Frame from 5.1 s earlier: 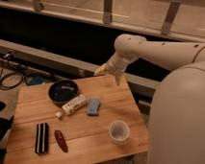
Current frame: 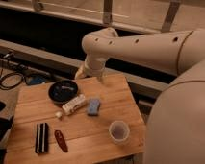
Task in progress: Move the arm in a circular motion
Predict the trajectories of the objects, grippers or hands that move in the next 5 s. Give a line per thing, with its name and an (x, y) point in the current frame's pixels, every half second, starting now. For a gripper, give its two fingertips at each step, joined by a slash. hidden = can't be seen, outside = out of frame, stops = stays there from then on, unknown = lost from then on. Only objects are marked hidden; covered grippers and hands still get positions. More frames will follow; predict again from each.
robot's right gripper: (78, 79)/(102, 83) (81, 80)/(98, 83) (95, 85)/(98, 86) (107, 86)/(108, 87) (112, 89)/(118, 94) (106, 90)/(115, 97) (99, 89)/(113, 98) (95, 90)/(110, 99) (99, 90)/(107, 94) (115, 82)/(116, 82) (120, 81)/(123, 83)

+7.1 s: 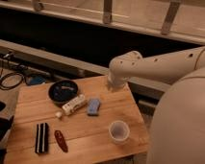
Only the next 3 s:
robot's right gripper: (107, 88)/(115, 91) (108, 89)/(112, 90) (102, 89)/(105, 91) (104, 79)/(106, 80) (112, 78)/(115, 79) (113, 84)/(116, 86) (110, 87)/(113, 88)

